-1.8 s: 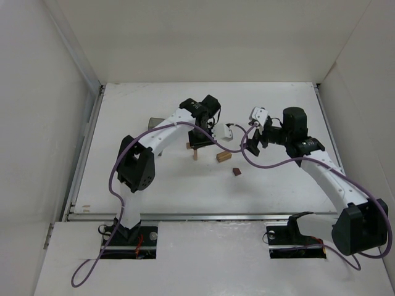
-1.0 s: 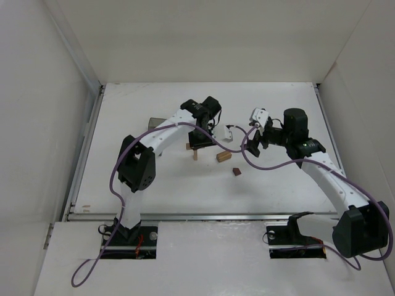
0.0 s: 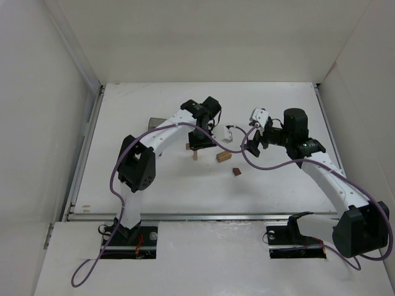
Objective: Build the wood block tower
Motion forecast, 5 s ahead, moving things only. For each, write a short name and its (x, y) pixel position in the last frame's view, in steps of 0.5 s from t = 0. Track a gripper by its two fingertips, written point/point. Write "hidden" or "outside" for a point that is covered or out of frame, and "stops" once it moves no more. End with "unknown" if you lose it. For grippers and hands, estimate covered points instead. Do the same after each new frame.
striped brown wood block: (224, 156) (224, 156) (224, 156) (224, 156) (224, 156) (223, 156) (223, 137) (210, 117) (206, 122) (203, 124) (202, 123)
robot's left gripper: (195, 144)/(196, 150) (199, 136)/(200, 145) (190, 112)/(196, 122) (142, 101)/(163, 107) (137, 100)/(159, 104) (136, 100)/(158, 103) (139, 99)/(159, 104) (169, 97)/(179, 115) (194, 114)/(191, 140) (201, 113)/(200, 133) (202, 116)/(202, 131)
robot's right gripper: (240, 145)/(248, 125) (241, 140)/(252, 121) (257, 97)/(280, 94) (245, 123)/(258, 139) (226, 139)/(236, 154) (221, 150)/(228, 160) (223, 143)/(228, 148) (208, 117)/(212, 109) (204, 131)/(204, 121) (201, 129)/(201, 120) (201, 130)/(201, 120)

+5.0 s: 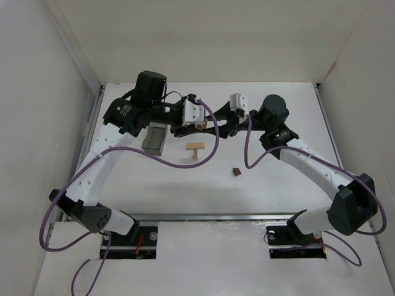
striped brown wood block: (202, 123) (201, 125) (195, 140) stops
robot's left gripper: (202, 116)/(202, 131) (202, 120)/(201, 129) (194, 136)/(195, 143) (192, 133)/(194, 140) (196, 137)/(197, 143) (194, 135)/(196, 141) (194, 135)/(195, 141) (194, 135)/(195, 142) (194, 136)/(195, 142) (193, 136)/(195, 142) (190, 137)/(192, 147)
robot's right gripper: (201, 130)/(201, 120) (200, 135)/(200, 116) (214, 151)/(216, 131) (218, 161)/(220, 141) (218, 162)/(220, 141) (219, 161)/(221, 141) (220, 160)/(222, 140) (221, 158)/(224, 139) (222, 158)/(225, 138) (223, 158)/(225, 138) (224, 150)/(232, 132)

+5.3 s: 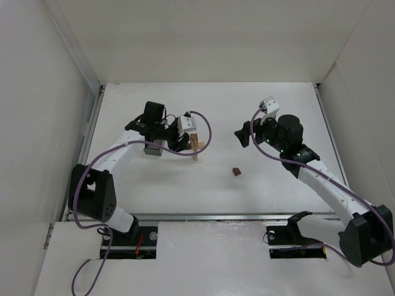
small dark red wood block: (236, 171) (236, 171) (236, 171) (237, 172) (236, 173) (234, 172) (226, 141) (209, 113) (197, 111) hidden hidden
robot's left gripper: (189, 137)/(191, 147) (170, 115)/(177, 126) (143, 104)/(160, 114) (144, 107)/(161, 117) (145, 107)/(162, 117) (145, 107)/(162, 117) (151, 104)/(166, 117) (183, 101)/(190, 131) (192, 107)/(195, 125) (191, 105)/(194, 119) (191, 112)/(192, 121)
robot's right gripper: (235, 131)/(252, 122) (259, 82)/(284, 86) (230, 149)/(246, 147) (228, 173)/(238, 168) (232, 173)/(237, 170) (234, 170)/(235, 169) (228, 138)/(230, 138) (208, 108)/(209, 108) (197, 109)/(197, 108) (193, 112)/(194, 112) (191, 114)/(192, 114)

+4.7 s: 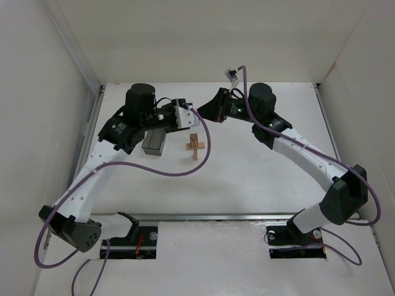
robot's left gripper: (191, 110)/(192, 119) (190, 113)/(192, 122) (193, 122)/(195, 128) (195, 129)/(197, 136) (193, 130)/(195, 136) (193, 135)/(195, 142) (193, 135)/(194, 141) (193, 135)/(194, 141) (193, 133)/(195, 142) (194, 128)/(198, 142) (140, 85)/(157, 92)
robot's right gripper: (192, 112)/(193, 112) (189, 118)/(195, 118) (234, 115)/(247, 118) (245, 127)/(260, 130) (246, 131)/(262, 134) (246, 132)/(262, 135) (246, 133)/(262, 136) (246, 133)/(262, 135) (245, 133)/(261, 136) (244, 134)/(261, 136) (246, 128)/(267, 132)

